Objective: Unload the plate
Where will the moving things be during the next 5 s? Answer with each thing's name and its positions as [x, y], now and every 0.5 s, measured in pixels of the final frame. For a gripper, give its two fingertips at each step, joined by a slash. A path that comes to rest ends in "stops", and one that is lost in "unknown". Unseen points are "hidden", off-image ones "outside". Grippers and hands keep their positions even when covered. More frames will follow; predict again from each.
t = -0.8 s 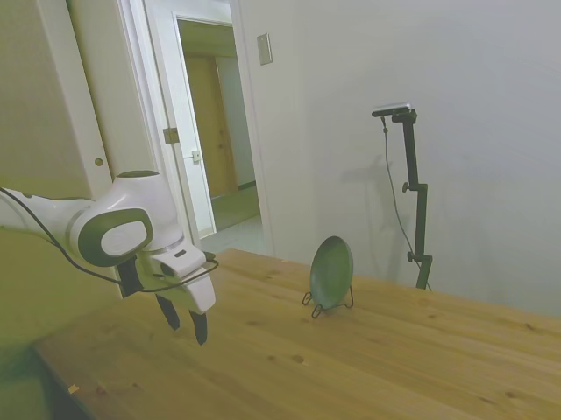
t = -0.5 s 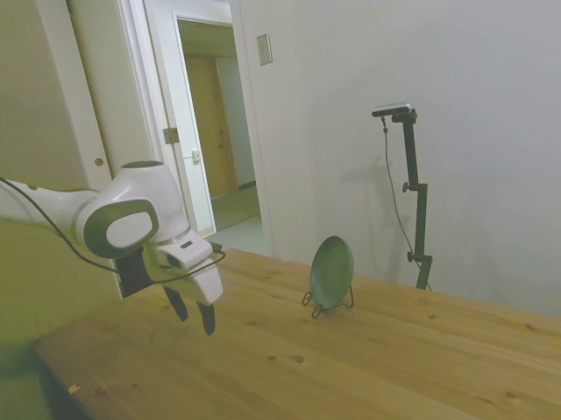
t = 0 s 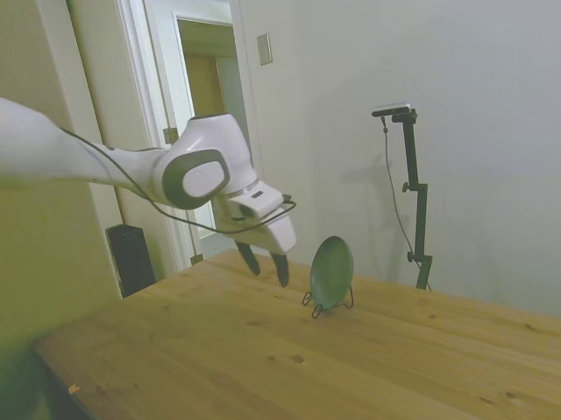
green plate: [331, 272] [331, 272] [331, 272] [331, 272] [331, 272] [331, 272] [331, 272] [331, 272] [332, 271] [332, 270] [323, 261]
gripper: [284, 285]/[259, 274] [320, 266]/[294, 258] [334, 255]/[309, 249] [352, 240]/[327, 237] [358, 237]/[331, 237] [371, 241]/[341, 245] [373, 242]/[343, 248] [372, 245]/[344, 251] [361, 245]/[344, 249] [349, 246]/[347, 247] [346, 239]/[346, 239]

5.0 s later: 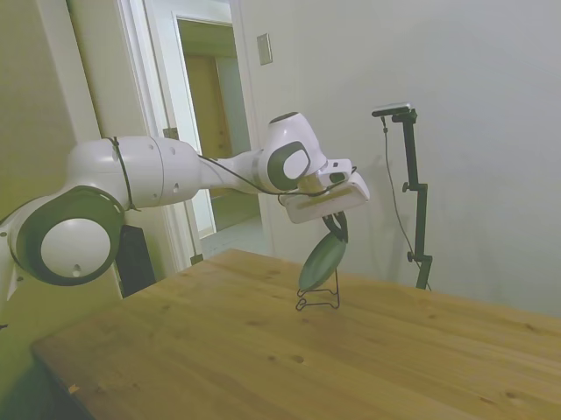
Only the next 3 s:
green plate: [323, 261] [267, 231] [246, 269] [230, 304] [233, 324] [235, 344] [237, 356]
gripper: [346, 239]/[346, 239] [296, 214]/[296, 214] [258, 244]/[258, 244] [270, 309]/[270, 309] [268, 345]/[268, 345] [275, 356]/[275, 356] [276, 356]/[276, 356]

